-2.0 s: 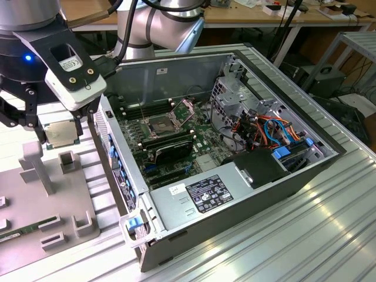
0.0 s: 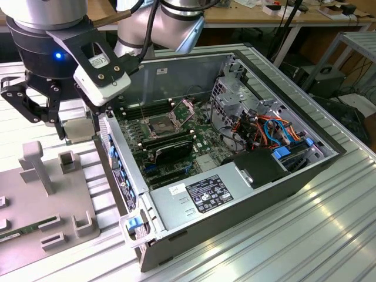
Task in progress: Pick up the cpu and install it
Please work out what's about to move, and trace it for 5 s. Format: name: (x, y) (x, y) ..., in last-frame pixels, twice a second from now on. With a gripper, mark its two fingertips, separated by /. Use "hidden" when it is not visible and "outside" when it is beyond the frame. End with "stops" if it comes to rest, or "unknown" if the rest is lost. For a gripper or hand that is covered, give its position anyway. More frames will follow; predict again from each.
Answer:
square silver CPU: (79, 130) (83, 130) (88, 129) (92, 128) (96, 127) (100, 126) (104, 125) (110, 124) (115, 123) (119, 122) (125, 121)
gripper: (96, 127)/(66, 133) (100, 126)/(70, 132) (103, 125)/(74, 131) (107, 125)/(78, 130) (110, 124)/(81, 129) (113, 123)/(85, 129) (118, 122)/(90, 128) (123, 121)/(96, 126) (129, 120)/(102, 125) (132, 119)/(106, 124) (136, 118)/(110, 123)

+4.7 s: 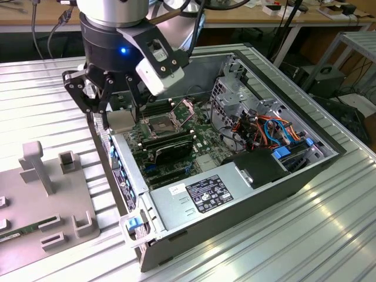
square silver CPU: (121, 122) (128, 120) (132, 119) (137, 118) (140, 118) (144, 117) (147, 116) (150, 116) (153, 115) (156, 115) (160, 114)
gripper: (134, 119)/(108, 124) (138, 118)/(112, 123) (144, 117)/(119, 121) (149, 116)/(124, 120) (152, 115)/(127, 120) (155, 114)/(131, 119) (158, 114)/(134, 118) (160, 113)/(137, 118) (164, 112)/(140, 117) (166, 112)/(143, 116) (169, 111)/(146, 116)

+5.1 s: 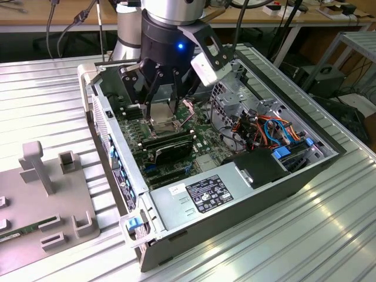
square silver CPU: (161, 113) (165, 113) (169, 112) (172, 111) (174, 111) (177, 110) (179, 109) (180, 108) (179, 107) stops
gripper: (171, 111)/(148, 115) (175, 110)/(153, 114) (178, 109)/(156, 113) (181, 109)/(159, 113) (183, 108)/(161, 112) (185, 108)/(164, 112) (188, 107)/(166, 111) (189, 106)/(168, 110) (188, 105)/(167, 109) stops

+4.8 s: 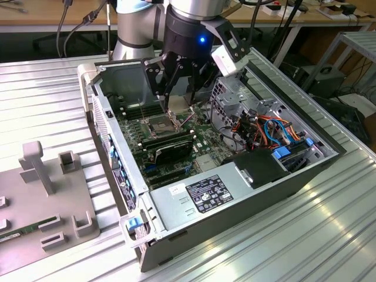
square silver CPU: (178, 106) (178, 105) (177, 105) (177, 105) (176, 105) (175, 105) (175, 105) (174, 105) (174, 105) (173, 104) (172, 101)
gripper: (187, 103)/(166, 107) (186, 102)/(165, 106) (186, 102)/(165, 105) (185, 101)/(164, 105) (185, 101)/(164, 105) (184, 102)/(163, 106) (184, 103)/(163, 106) (183, 103)/(163, 107) (183, 103)/(162, 107) (181, 102)/(161, 105) (179, 99)/(159, 102)

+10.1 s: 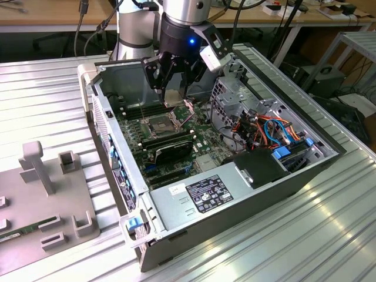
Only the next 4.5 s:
square silver CPU: (173, 99) (173, 100) (173, 101) (172, 103) (172, 104) (171, 106) (171, 109) (171, 111) (171, 112) (170, 114)
gripper: (180, 96)/(162, 100) (180, 96)/(162, 100) (180, 98)/(162, 102) (180, 100)/(162, 104) (179, 102)/(162, 106) (178, 104)/(161, 108) (177, 106)/(161, 110) (177, 109)/(161, 113) (177, 111)/(161, 115) (177, 112)/(161, 117)

